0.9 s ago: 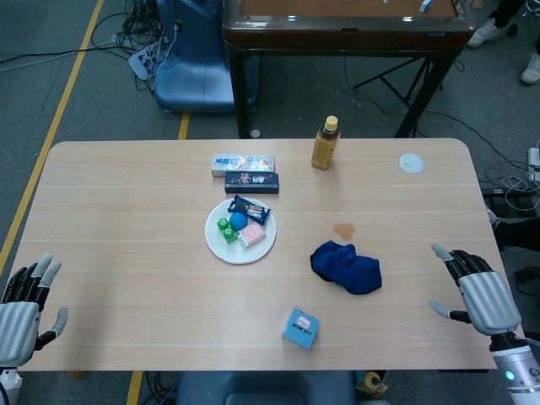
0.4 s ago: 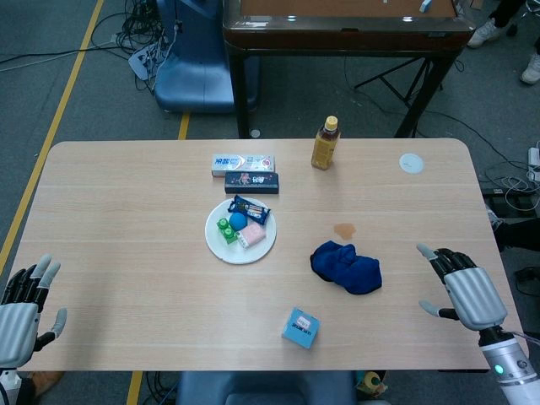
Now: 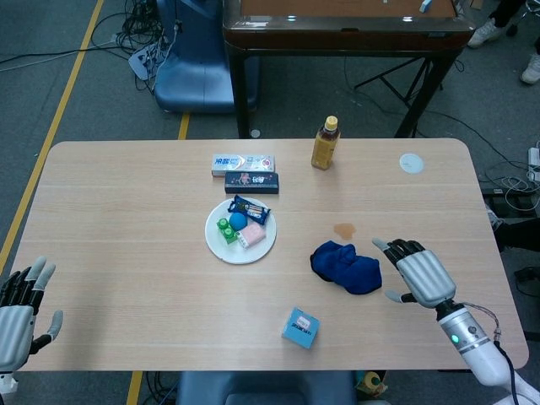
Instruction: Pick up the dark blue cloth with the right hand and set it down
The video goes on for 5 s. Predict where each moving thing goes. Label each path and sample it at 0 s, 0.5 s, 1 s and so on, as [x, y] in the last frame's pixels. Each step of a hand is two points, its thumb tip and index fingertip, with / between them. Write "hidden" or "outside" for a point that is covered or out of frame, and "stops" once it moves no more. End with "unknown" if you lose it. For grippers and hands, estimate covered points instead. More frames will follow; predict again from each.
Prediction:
dark blue cloth: [346, 267] [346, 267] [345, 267] [350, 266] [364, 244] [354, 243] [345, 244] [353, 240] [354, 239] [337, 233] [342, 224]
left robot hand: [60, 311]/[54, 265] [52, 315]/[46, 268] [52, 316]/[44, 270] [49, 318]/[40, 271] [51, 318]/[44, 272] [51, 319]/[43, 273] stops
right robot hand: [386, 293]/[373, 240] [363, 285]/[343, 239] [354, 289]/[330, 248] [349, 276]/[338, 255] [361, 248]/[356, 232] [351, 247]/[346, 232] [341, 250]/[336, 235] [349, 243]/[344, 228] [348, 241]/[345, 226] [332, 236]/[328, 220] [337, 225]/[334, 210]

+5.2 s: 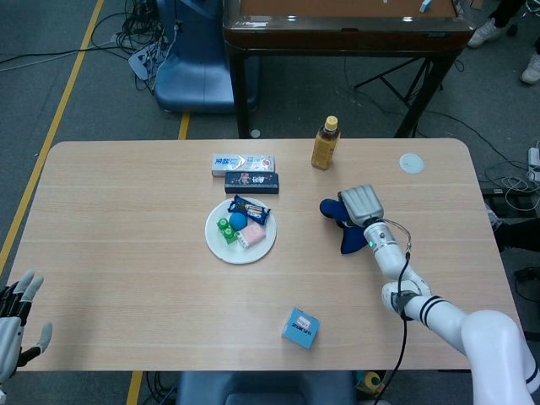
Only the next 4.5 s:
dark blue cloth: [348, 221] [341, 235] [322, 245] [347, 233] [350, 236] [330, 261] [348, 284] [347, 289] stops
left robot hand: [50, 323]/[42, 277] [50, 324]/[41, 278] [46, 327]/[36, 279] [48, 326]/[40, 280] [48, 327]/[40, 280] [47, 327]/[38, 279] [55, 323]/[47, 277] [54, 323]/[47, 277] [62, 315]/[56, 270] [73, 309]/[69, 263]
right robot hand: [343, 223]/[341, 208] [337, 241]/[333, 226] [316, 251]/[312, 235] [343, 237]/[340, 222] [346, 240]/[344, 224] [326, 264]/[320, 246] [347, 286]/[336, 262] [351, 289]/[328, 241] [388, 284]/[379, 230] [435, 293]/[440, 237]

